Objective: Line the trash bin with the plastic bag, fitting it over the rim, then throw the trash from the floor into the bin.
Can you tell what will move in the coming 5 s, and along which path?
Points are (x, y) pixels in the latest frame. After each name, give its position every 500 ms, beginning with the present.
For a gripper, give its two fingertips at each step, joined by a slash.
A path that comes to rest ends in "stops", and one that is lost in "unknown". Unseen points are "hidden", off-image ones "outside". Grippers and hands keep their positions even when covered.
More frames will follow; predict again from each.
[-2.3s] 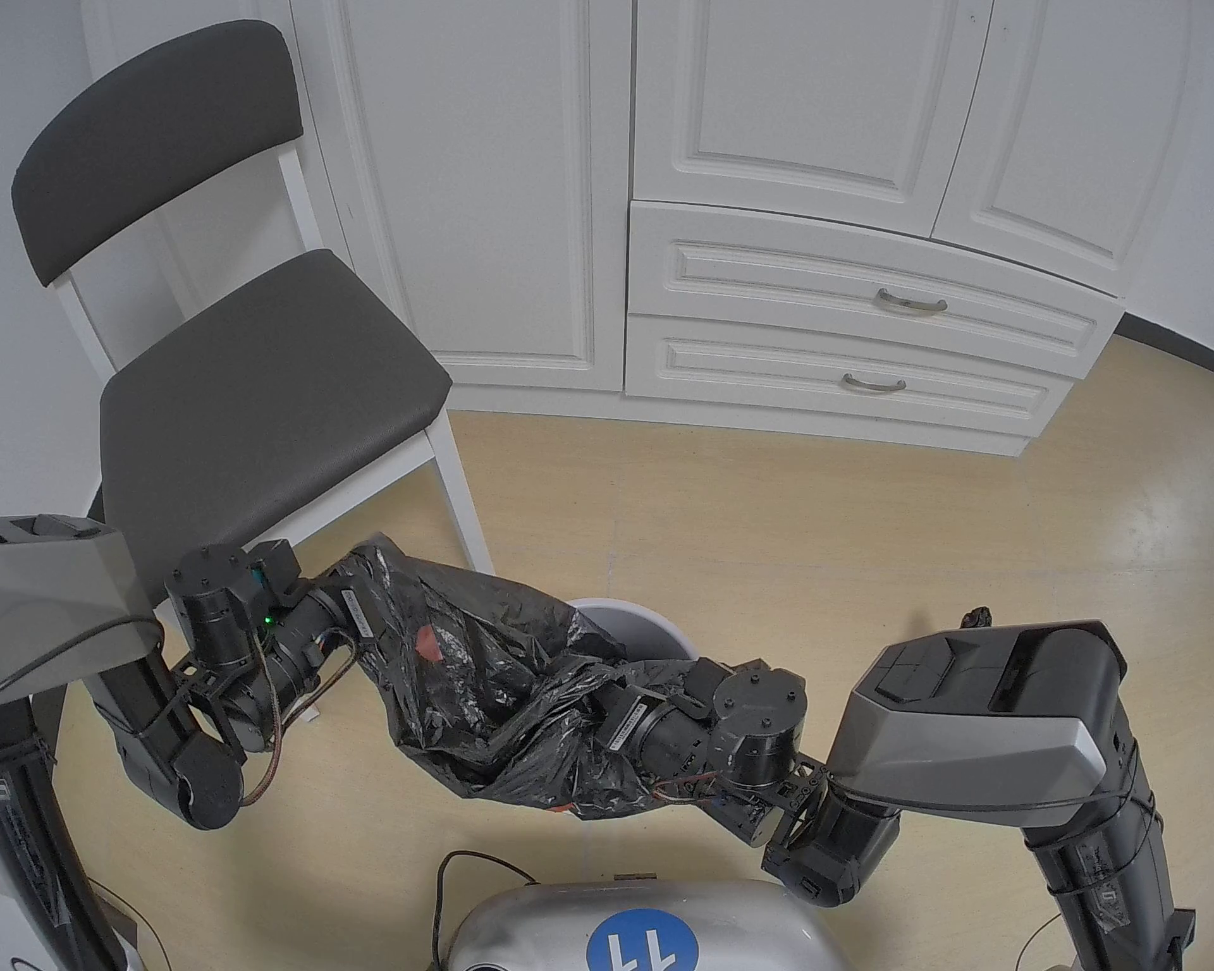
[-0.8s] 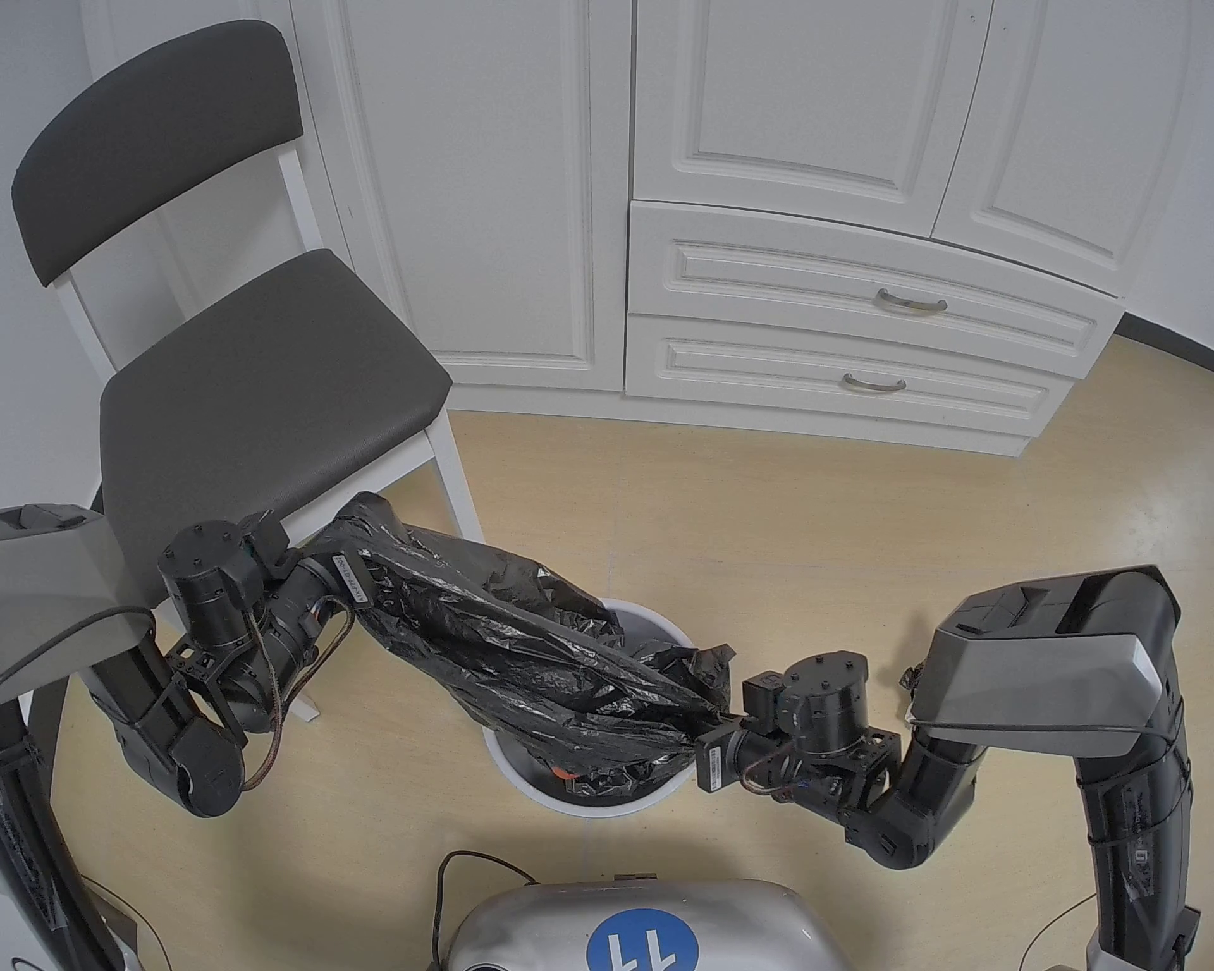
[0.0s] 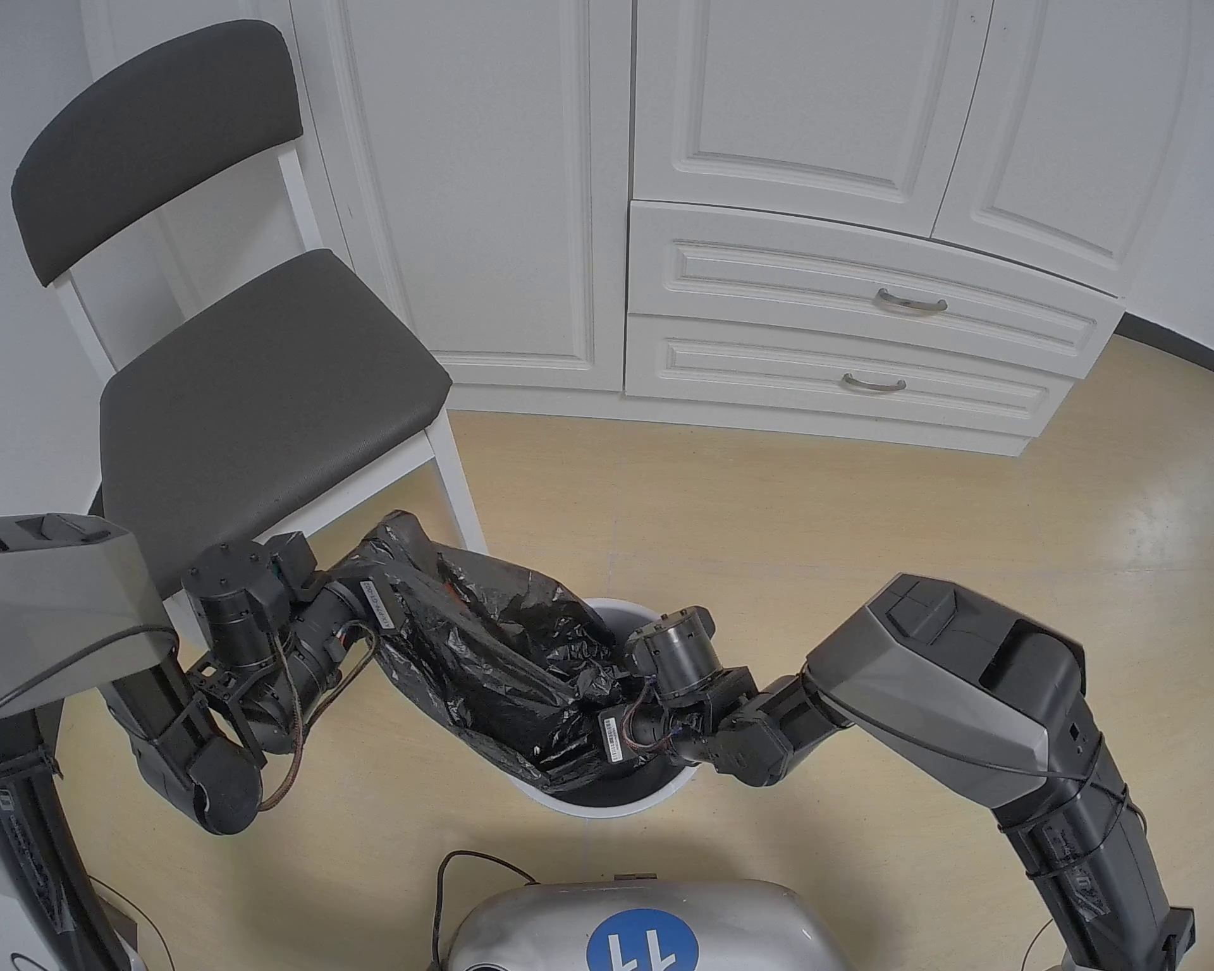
black plastic bag: (503, 656) (534, 669) (566, 681) (589, 695) (606, 709) (616, 717) (612, 729) (614, 735) (624, 733) (636, 730) (641, 732)
robot's left gripper: (373, 546)/(378, 545) (431, 583)/(436, 582) (449, 583)/(454, 582) (485, 600)/(490, 599) (452, 656)/(457, 656) (423, 658)/(428, 658) (398, 691)/(403, 692) (376, 713)/(381, 715) (407, 716)/(412, 717) (458, 710)/(463, 711) (466, 729)/(471, 729)
robot's right gripper: (611, 720)/(615, 719) (621, 712)/(625, 711) (674, 673)/(679, 672) (778, 628)/(782, 628) (836, 674)/(840, 673) (837, 698)/(841, 696) (852, 734)/(856, 732) (871, 750)/(875, 747) (878, 743)/(882, 740) (856, 704)/(860, 702) (844, 728)/(848, 726)

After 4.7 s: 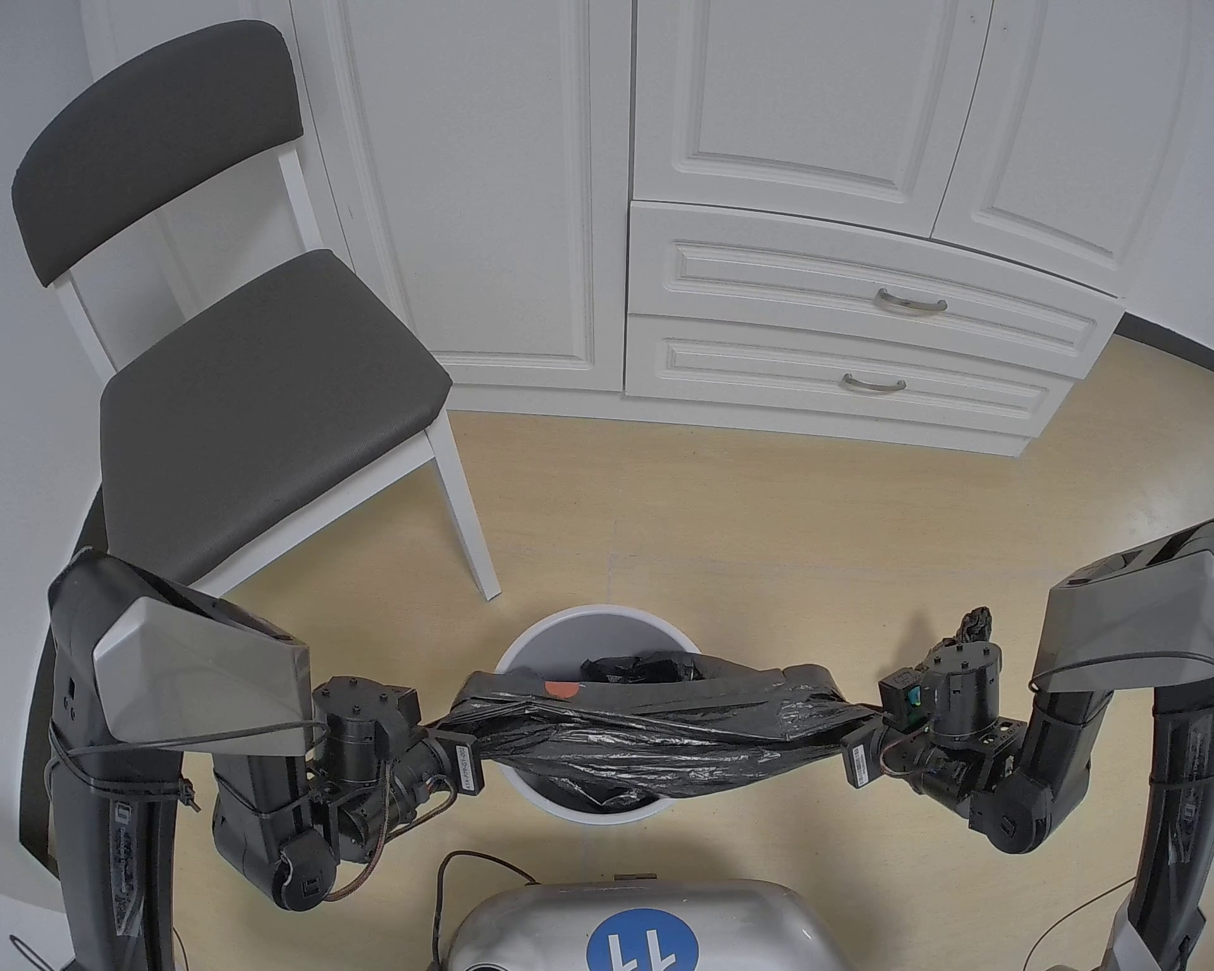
black plastic bag: (641, 728) (641, 724) (639, 731) (630, 756) (618, 749) (610, 743) (602, 738) (593, 734) (591, 738) stops
robot's left gripper: (460, 719)/(465, 720) (474, 702)/(478, 702) (477, 716)/(482, 716) (417, 777)/(422, 779) (415, 808)/(419, 810) (431, 762)/(436, 763) (418, 725)/(423, 726) (386, 715)/(391, 716) stops
robot's right gripper: (854, 715)/(858, 713) (829, 706)/(833, 704) (829, 722)/(833, 720) (866, 819)/(870, 816) (857, 805)/(861, 802) (808, 712)/(812, 710) (804, 736)/(808, 734) (802, 743)/(806, 741) (800, 754)/(804, 752) (804, 768)/(812, 763) (793, 769)/(868, 717)

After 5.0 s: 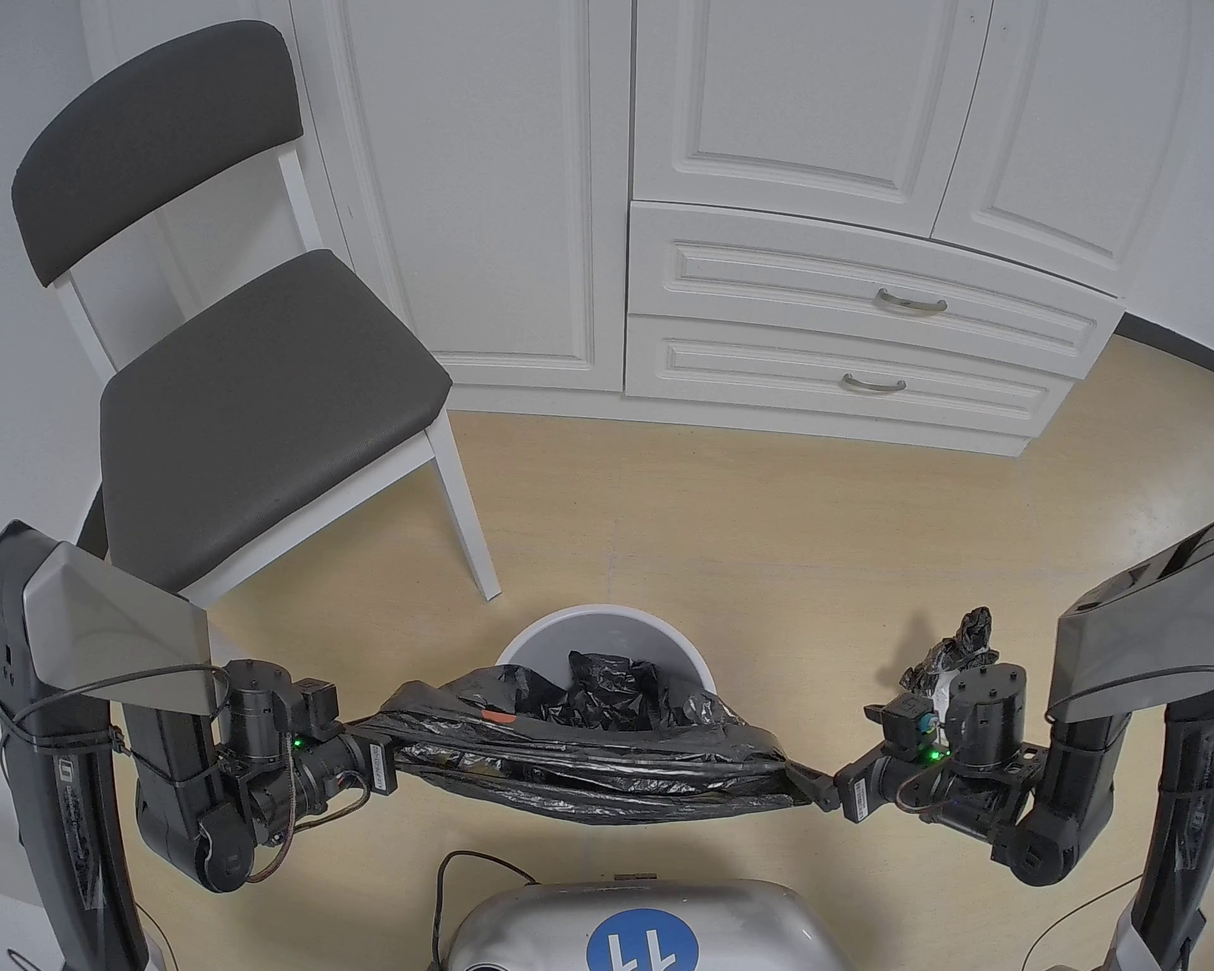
black plastic bag: (588, 743) (592, 745) (594, 747) (593, 748) (592, 749) (582, 754) (575, 760) (578, 761) (575, 756) (567, 723) (573, 713)
robot's left gripper: (385, 722)/(389, 723) (386, 726)/(391, 727) (386, 734)/(391, 735) (381, 744)/(385, 745) (344, 735)/(422, 760) (328, 741)/(404, 790) (339, 758)/(413, 808) (343, 763)/(416, 814) (349, 766)/(421, 811) (354, 766)/(426, 810) (350, 751)/(424, 794)
robot's right gripper: (793, 769)/(868, 717) (821, 713)/(901, 657) (782, 713)/(868, 651) (699, 761)/(787, 671) (692, 805)/(773, 706) (653, 843)/(727, 744) (588, 846)/(657, 762) (581, 813)/(653, 741) (612, 713)/(616, 710) (573, 587)/(577, 586) (592, 576)/(597, 575)

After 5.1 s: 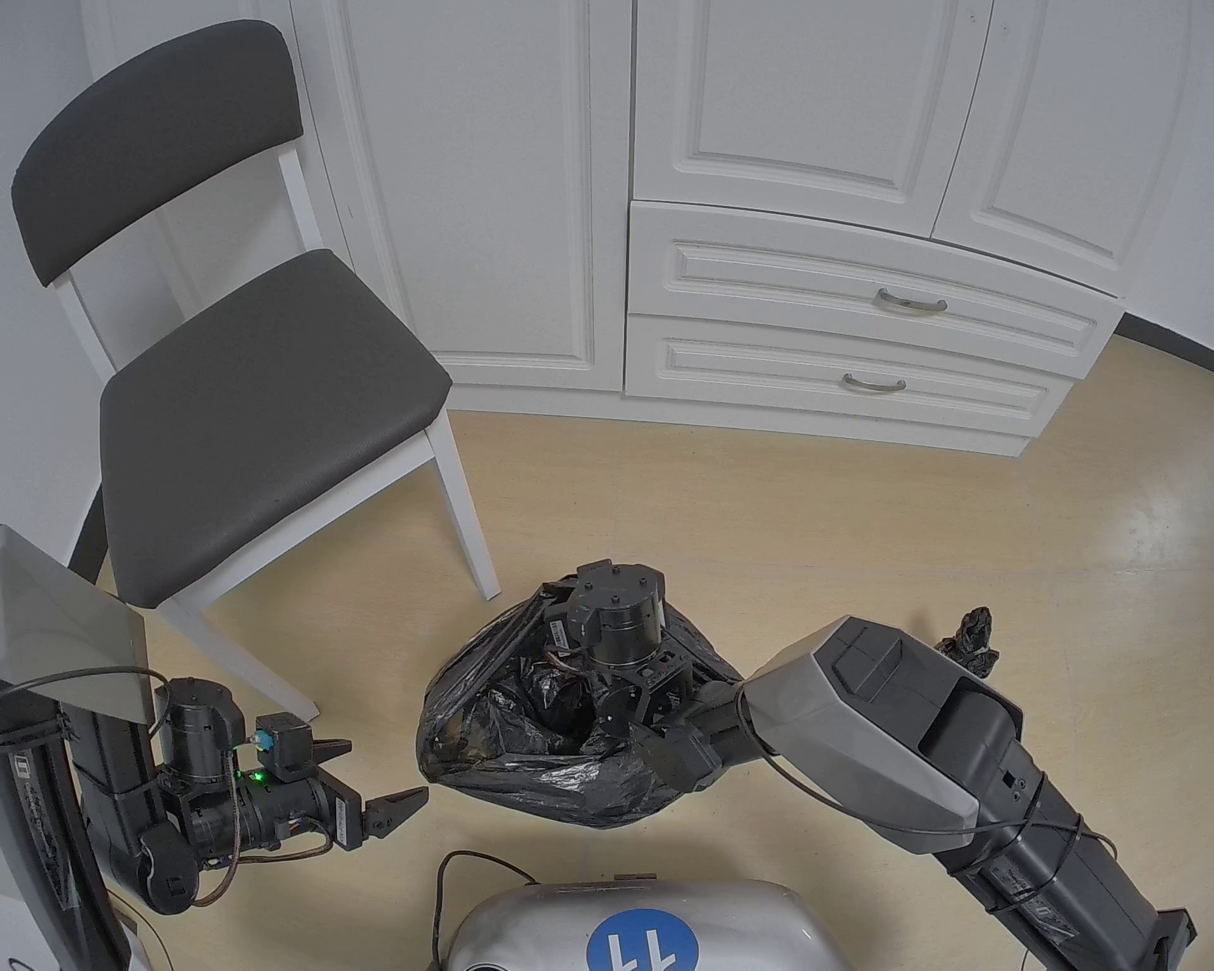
black plastic bag: (575, 711) (572, 711) (572, 711) (574, 711) (575, 711) (595, 708) (615, 706) (618, 711) (618, 711) (621, 713) (629, 725)
robot's left gripper: (348, 749)/(423, 793) (346, 744)/(422, 789) (343, 737)/(419, 783) (341, 734)/(417, 780) (341, 734)/(417, 780) (341, 733)/(417, 779) (347, 729)/(424, 778) (340, 718)/(418, 769) (337, 715)/(415, 765) (321, 708)/(399, 755) (319, 706)/(397, 753)
robot's right gripper: (589, 574)/(600, 571) (558, 631)/(646, 592) (637, 699)/(721, 636) (670, 669)/(752, 616) (673, 655)/(758, 607) (713, 621)/(719, 618) (724, 567)/(729, 565) (703, 595)/(766, 575) (705, 671)/(796, 612) (623, 759)/(704, 691) (662, 810)/(733, 741)

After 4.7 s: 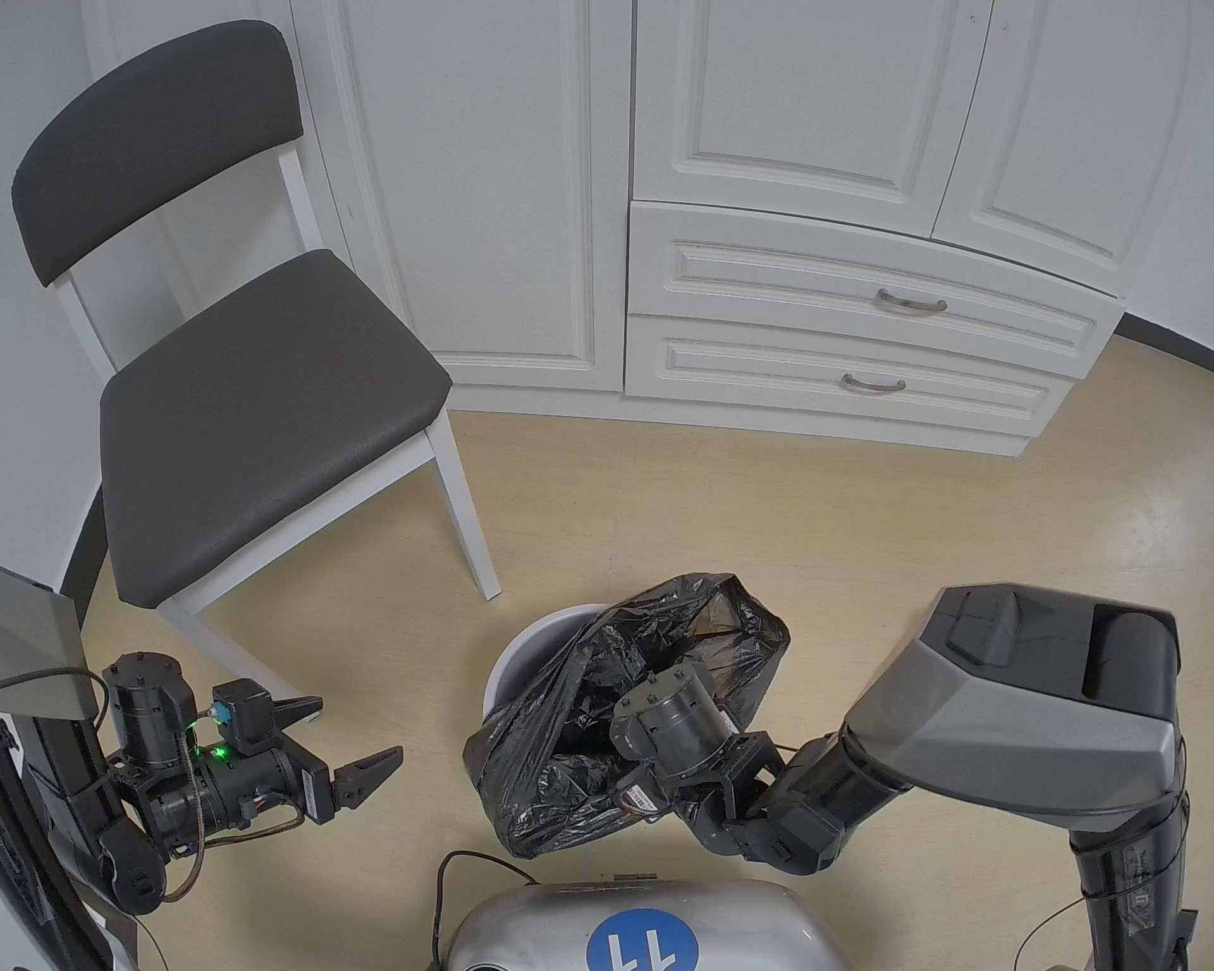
black plastic bag: (622, 715) (634, 732) (621, 723) (604, 713) (579, 706) (579, 708) (579, 710) (583, 706) stops
robot's left gripper: (319, 706)/(397, 753) (320, 706)/(398, 753) (321, 706)/(399, 754) (320, 707)/(398, 754) (334, 718)/(412, 766) (368, 700)/(448, 737) (382, 654)/(464, 683) (382, 647)/(464, 655) (398, 623)/(475, 613) (399, 647)/(476, 639) (381, 678)/(459, 676)
robot's right gripper: (620, 766)/(700, 706) (679, 829)/(748, 756) (597, 738)/(680, 678) (488, 643)/(583, 608) (454, 659)/(545, 630) (544, 675)/(634, 628) (657, 672)/(757, 638) (709, 623)/(801, 609) (720, 590)/(802, 592) (728, 608)/(808, 609) (738, 623)/(818, 622)

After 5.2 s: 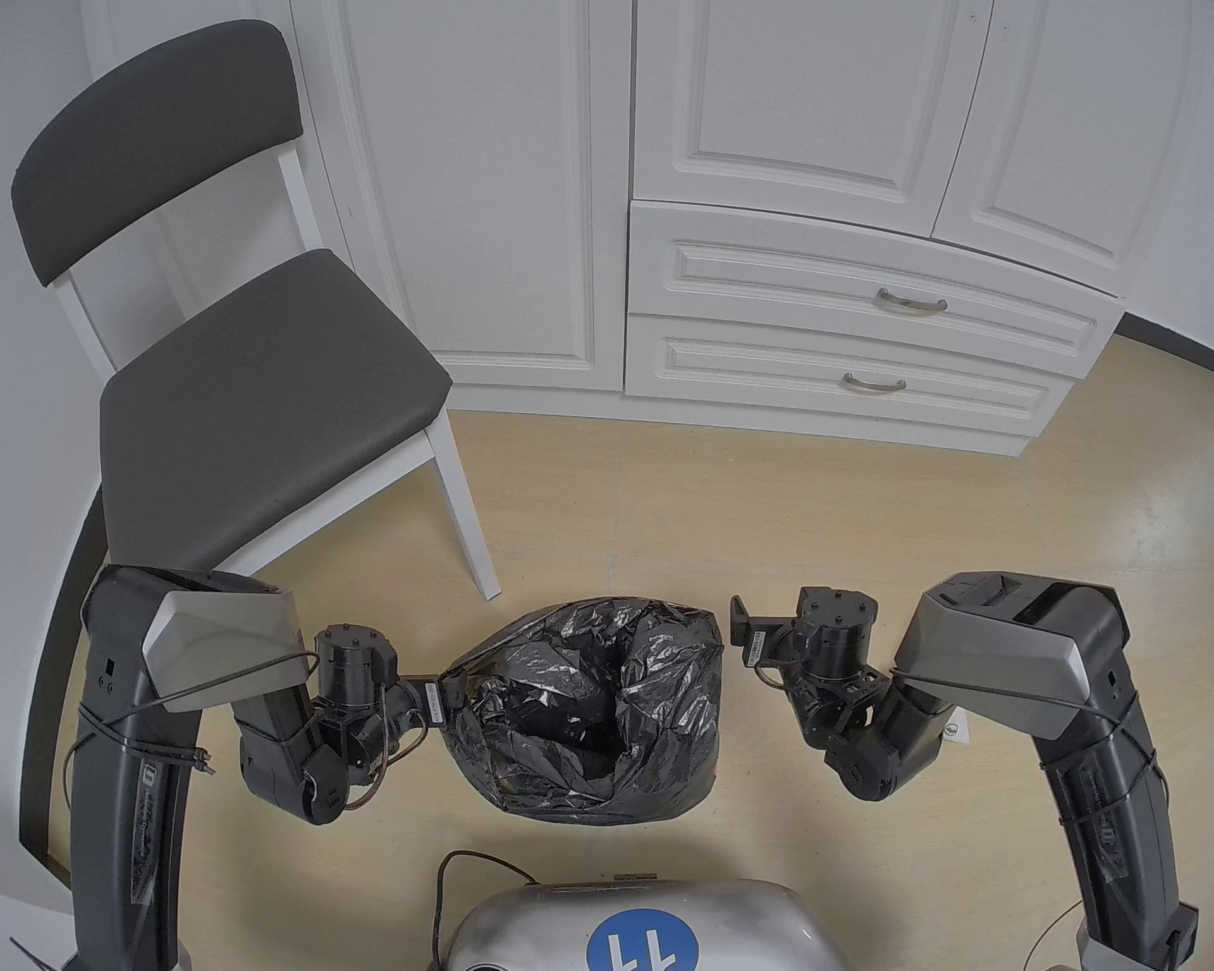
black plastic bag: (590, 711) (590, 711) (586, 706) (576, 677) (588, 655) (594, 650) (594, 650) (594, 650) (595, 649) (600, 644) (606, 638)
light grey trash bin: (598, 713) (598, 713) (592, 709) (580, 685) (590, 664) (596, 658) (596, 658) (596, 658) (596, 657) (600, 652) (604, 647)
robot's left gripper: (382, 674)/(460, 671) (385, 659)/(464, 655) (383, 645)/(463, 641) (379, 638)/(460, 632) (380, 634)/(461, 629) (376, 631)/(458, 625) (365, 610)/(449, 604) (353, 593)/(438, 586) stops
robot's right gripper: (740, 599)/(821, 599) (763, 700)/(846, 670) (695, 766)/(775, 733) (701, 678)/(779, 670) (713, 608)/(784, 625) (752, 590)/(827, 600) (682, 627)/(771, 599) (618, 665)/(699, 604) (650, 665)/(726, 607) (721, 603)/(725, 601) (740, 562)/(745, 560)

